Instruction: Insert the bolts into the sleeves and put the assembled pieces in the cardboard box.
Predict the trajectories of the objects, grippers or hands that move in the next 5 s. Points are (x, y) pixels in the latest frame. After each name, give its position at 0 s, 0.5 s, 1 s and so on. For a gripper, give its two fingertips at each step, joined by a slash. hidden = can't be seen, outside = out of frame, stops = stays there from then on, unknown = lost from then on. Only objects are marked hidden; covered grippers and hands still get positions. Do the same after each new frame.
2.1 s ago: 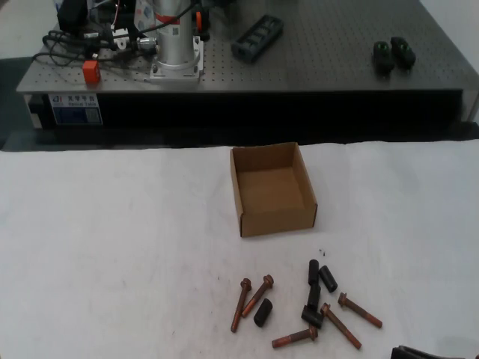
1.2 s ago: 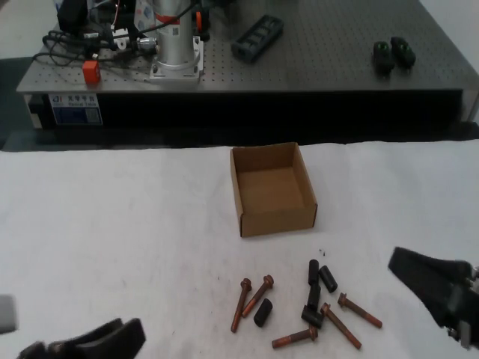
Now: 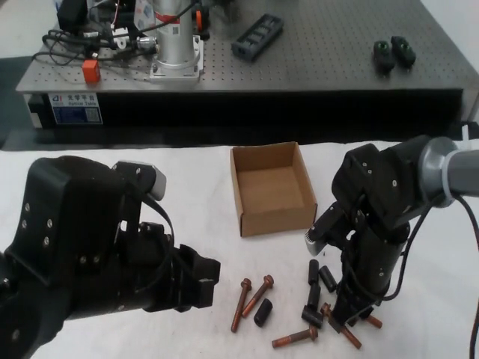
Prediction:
rusty bolt: (360, 310) (355, 309) (379, 303) (403, 296) (400, 297) (374, 238) (331, 138) (318, 129) (314, 146) (298, 167) (276, 164)
black sleeve: (263, 313) (263, 313) (263, 313) (263, 313) (263, 314) (277, 280) (300, 223) (302, 197) (301, 190) (295, 178) (279, 157)
left gripper: (217, 272)/(192, 256) (220, 289)/(202, 266) (247, 304)/(228, 285) (275, 320)/(253, 304) (270, 324)/(256, 313) (284, 289)/(272, 279) (308, 228)/(297, 220) (310, 202)/(299, 193) (309, 195)/(297, 186) (304, 183)/(291, 173) (287, 160)/(274, 154)
right gripper: (343, 319)/(365, 314) (345, 309)/(359, 301) (371, 298)/(384, 291) (397, 288)/(408, 282) (394, 289)/(405, 283) (369, 229)/(379, 223) (328, 130)/(338, 122) (316, 121)/(325, 114) (311, 137)/(320, 130) (335, 139)/(340, 118) (371, 130)/(374, 107)

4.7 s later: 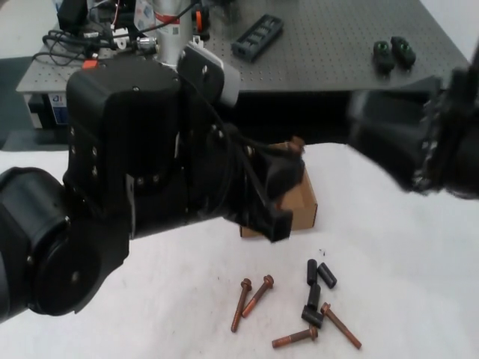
rusty bolt: (287, 175) (269, 157) (280, 138) (291, 165) (294, 190) stops
black sleeve: (290, 167) (271, 151) (281, 133) (291, 159) (293, 187) stops
rusty bolt: (240, 305) (240, 305) (240, 305) (240, 305) (240, 305) (240, 305) (240, 305) (240, 305) (240, 305) (244, 261) (249, 206)
left gripper: (299, 171)/(287, 162) (278, 153)/(265, 148) (286, 135)/(275, 133) (295, 162)/(285, 160) (299, 185)/(281, 184) (271, 91)/(250, 90) (246, 131)/(225, 129) (233, 223)/(213, 219) (245, 290)/(228, 283) (253, 255)/(237, 248) (257, 196)/(244, 190)
right gripper: (353, 135)/(355, 105) (383, 127)/(386, 108) (390, 192)/(395, 180) (388, 242)/(394, 231) (371, 259)/(381, 244) (338, 263)/(354, 255) (320, 276)/(337, 275) (321, 281)/(334, 280) (346, 257)/(357, 255) (332, 262)/(342, 257) (307, 275)/(317, 269)

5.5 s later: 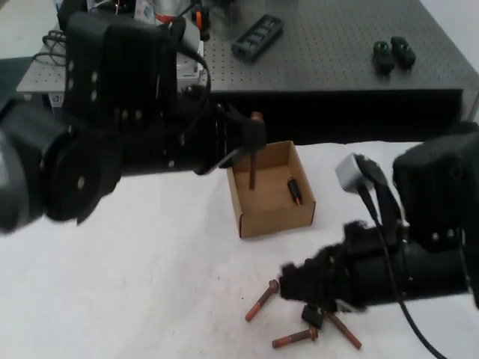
rusty bolt: (254, 150) (259, 145) (263, 139) (272, 144) (282, 152) (287, 163) (280, 188) (279, 192) stops
black sleeve: (290, 279) (278, 241) (267, 203) (272, 182) (281, 165) (286, 157) (279, 185) (278, 191) stops
rusty bolt: (341, 326) (341, 326) (341, 326) (341, 326) (341, 326) (341, 326) (341, 326) (341, 326) (341, 326) (364, 318) (394, 309)
left gripper: (261, 137)/(251, 132) (265, 130)/(255, 125) (269, 123)/(259, 117) (260, 142)/(248, 132) (248, 168)/(233, 152) (236, 194)/(220, 174) (232, 208)/(216, 186) (232, 210)/(216, 188) (232, 213)/(216, 190) (256, 237)/(239, 220) (286, 267)/(268, 257)
right gripper: (283, 289)/(293, 280) (271, 250)/(281, 241) (259, 211)/(269, 203) (264, 188)/(275, 181) (274, 168)/(285, 163) (280, 159)/(291, 155) (275, 183)/(289, 179) (305, 180)/(322, 174) (330, 293)/(347, 287) (358, 313)/(373, 308) (388, 302)/(400, 297)

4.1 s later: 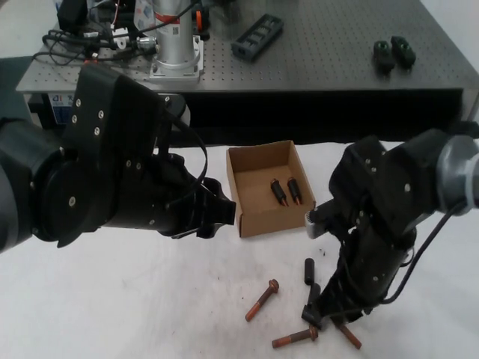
rusty bolt: (341, 326) (370, 316) (400, 307) (423, 297) (430, 293) (430, 293) (409, 271) (368, 144) (346, 130) (328, 150) (311, 171)
black sleeve: (309, 271) (309, 271) (309, 271) (309, 271) (305, 271) (305, 270) hidden (308, 240) (308, 228) (308, 213) (308, 197)
left gripper: (232, 213)/(216, 190) (262, 243)/(245, 227) (292, 273)/(274, 265) (313, 276)/(290, 268) (313, 274)/(295, 268) (310, 279)/(297, 273) (309, 221)/(297, 218) (312, 248)/(300, 238) (313, 247)/(301, 235) (313, 232)/(302, 220) (314, 217)/(302, 206)
right gripper: (335, 322)/(351, 316) (364, 311)/(378, 305) (394, 300)/(405, 295) (416, 289)/(427, 284) (424, 285)/(435, 280) (424, 285)/(435, 280) (401, 265)/(413, 260) (363, 142)/(373, 135) (341, 127)/(351, 119) (324, 144)/(334, 136) (308, 161)/(317, 153)

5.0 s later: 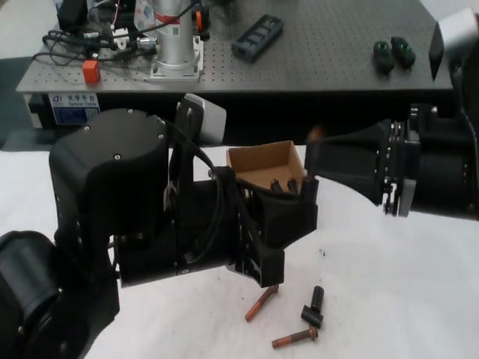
rusty bolt: (311, 171) (297, 175) (283, 179) (267, 186) (250, 196) (243, 198) (251, 198) (261, 197) (265, 197) hidden hidden
black sleeve: (308, 197) (295, 190) (281, 182) (267, 184) (250, 198) (244, 200) (252, 200) (261, 200) hidden hidden hidden
black sleeve: (317, 299) (317, 299) (317, 299) (317, 299) (317, 299) (317, 299) (317, 300) (317, 300) hidden (373, 212) (371, 218)
left gripper: (314, 217)/(302, 206) (301, 203)/(289, 195) (288, 188)/(276, 184) (277, 165)/(262, 163) (269, 129)/(247, 124) (227, 178)/(206, 172) (233, 260)/(217, 259) (249, 295)/(231, 294) (261, 308)/(243, 304) (272, 308)/(257, 300) (270, 300)/(257, 291)
right gripper: (308, 161)/(317, 153) (345, 198)/(352, 188) (382, 234)/(386, 223) (385, 267)/(391, 257) (337, 293)/(353, 288) (313, 302)/(331, 300) (313, 308)/(329, 306) (314, 307)/(327, 305) (322, 297)/(334, 297) (359, 240)/(370, 235) (366, 229)/(377, 223)

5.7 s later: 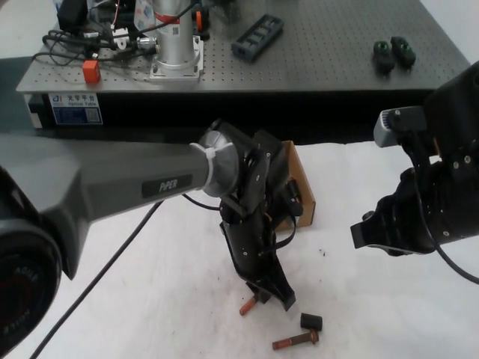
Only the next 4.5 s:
rusty bolt: (257, 297) (265, 252) (273, 206) (281, 161) (281, 143) (284, 137) (292, 148) (295, 161) (281, 156) (276, 181)
black sleeve: (372, 224) (342, 222) (311, 219) (281, 216) (281, 199) (284, 182) (292, 162) (294, 154) (280, 150) (276, 177)
left gripper: (264, 300)/(254, 290) (272, 248)/(261, 240) (279, 197)/(269, 189) (287, 145)/(276, 138) (286, 126)/(276, 119) (289, 120)/(279, 113) (298, 121)/(279, 110) (298, 144)/(269, 125) (272, 203)/(253, 184) (268, 212)/(251, 191)
right gripper: (367, 235)/(378, 229) (337, 232)/(347, 225) (306, 228)/(316, 221) (275, 225)/(284, 217) (274, 208)/(284, 200) (276, 191)/(286, 183) (284, 171)/(295, 163) (287, 159)/(298, 153) (274, 152)/(285, 149) (269, 164)/(284, 162)

